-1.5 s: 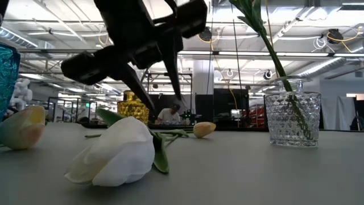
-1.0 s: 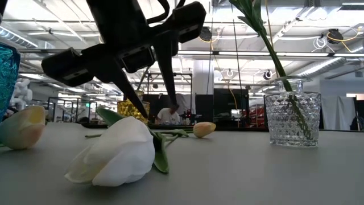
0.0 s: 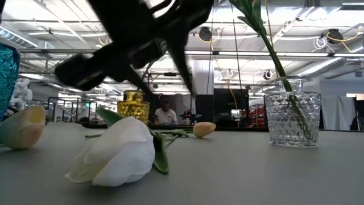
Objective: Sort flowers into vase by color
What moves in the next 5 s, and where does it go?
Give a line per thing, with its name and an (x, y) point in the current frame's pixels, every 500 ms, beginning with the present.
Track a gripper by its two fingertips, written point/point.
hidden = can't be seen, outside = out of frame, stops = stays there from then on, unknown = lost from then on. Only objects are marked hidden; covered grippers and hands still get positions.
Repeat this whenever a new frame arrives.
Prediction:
white tulip: (126, 147) (126, 147) (126, 147) (126, 147) (126, 147) (127, 147) (129, 147) (129, 148) (125, 130) (119, 76) (110, 15)
robot's left gripper: (167, 111)/(192, 95) (160, 129)/(185, 116) (150, 134)/(177, 121) (145, 135)/(174, 122) (141, 136)/(171, 123) (151, 145)/(182, 131) (154, 144)/(178, 132) (161, 139)/(163, 138) (169, 134)/(170, 133) (176, 100)/(177, 100) (138, 46)/(139, 46)

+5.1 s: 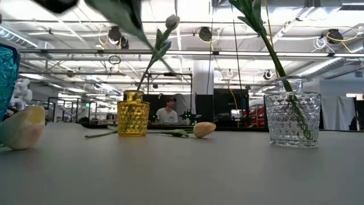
robot's left gripper: (133, 29)/(133, 29) outside outside outside outside outside outside outside outside outside outside

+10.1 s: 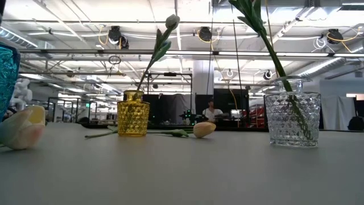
white tulip: hidden hidden hidden hidden hidden hidden hidden (60, 1) (64, 2) (77, 5) (94, 10)
robot's left gripper: outside outside outside outside outside outside outside outside outside (82, 4)/(82, 3) outside

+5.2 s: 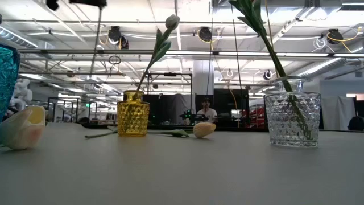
white tulip: (100, 11) (124, 7) (140, 12) (143, 21) (143, 25) (145, 30) (148, 34) (148, 37) (148, 40) (149, 45) (150, 50)
robot's left gripper: (105, 4)/(105, 4) outside (146, 6)/(146, 5) (147, 17)/(147, 17) (147, 16)/(147, 16) (148, 18)/(148, 18) (153, 26)/(153, 25) (152, 33)/(152, 32) (154, 32)/(154, 31) (153, 36)/(157, 32) (145, 42)/(149, 37)

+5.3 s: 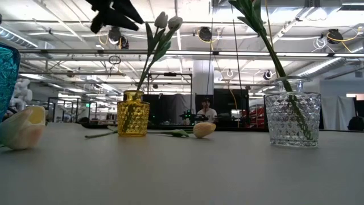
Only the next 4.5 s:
robot's left gripper: (138, 29)/(142, 23) (119, 37)/(125, 29) (108, 59)/(115, 54) (109, 85)/(117, 82) (114, 101)/(122, 99) (113, 116)/(121, 115) (117, 125)/(125, 123) (117, 126)/(125, 125) (117, 126)/(125, 125) (116, 130)/(124, 129)

